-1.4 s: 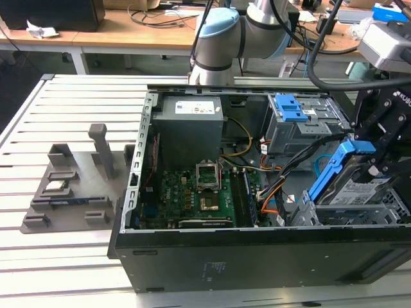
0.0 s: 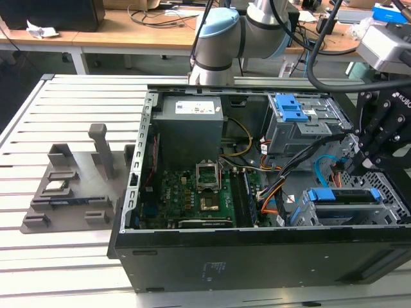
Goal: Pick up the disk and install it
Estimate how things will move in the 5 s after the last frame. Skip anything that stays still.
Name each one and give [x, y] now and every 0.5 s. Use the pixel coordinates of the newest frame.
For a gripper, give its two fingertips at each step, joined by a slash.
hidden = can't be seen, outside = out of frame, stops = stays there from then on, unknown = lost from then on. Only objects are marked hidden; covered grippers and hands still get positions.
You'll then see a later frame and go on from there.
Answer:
black two-finger gripper: [346, 168]/[353, 174] [346, 166]/[353, 171] [347, 163]/[353, 168] [347, 161]/[353, 165] [344, 155]/[350, 159] [341, 146]/[349, 161] [341, 142]/[349, 165] [341, 146]/[348, 165] [338, 153]/[344, 167] [335, 161]/[341, 169] [335, 162]/[340, 169]

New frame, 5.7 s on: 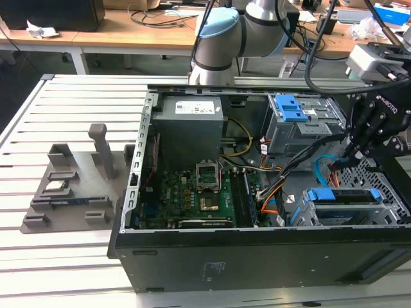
red and orange power cable: [335, 175] [338, 176] [341, 177] [342, 178] [343, 179] stops
black two-finger gripper: [335, 165]/[338, 168] [343, 172]/[347, 176] [348, 177]/[352, 181] [349, 180]/[353, 184] [349, 183]/[354, 187] [350, 186]/[355, 190] stops

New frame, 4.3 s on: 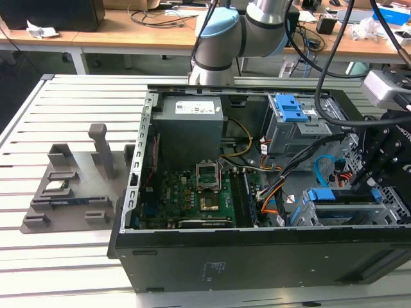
black two-finger gripper: [350, 189]/[355, 193] [350, 189]/[355, 193] [350, 189]/[355, 194] [350, 190]/[355, 194] [356, 178]/[362, 183] [362, 169]/[368, 174] [365, 167]/[371, 172] [359, 165]/[365, 172] [350, 164]/[357, 172] [342, 164]/[349, 173] [334, 163]/[341, 174]

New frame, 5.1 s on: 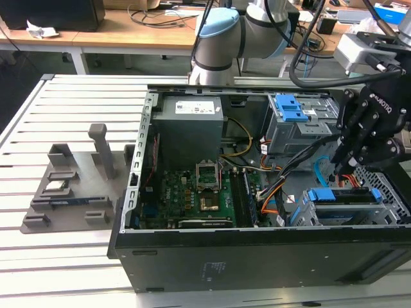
blue SATA data cable: [326, 168] [328, 170] [330, 171] [331, 173] [333, 174] stops
black two-finger gripper: [332, 162]/[339, 174] [335, 168]/[341, 178] [337, 174]/[343, 182] [340, 181]/[345, 186] [341, 185]/[346, 189] [340, 187]/[345, 191] [339, 188]/[344, 193] [341, 181]/[347, 186] [344, 171]/[350, 176] stops

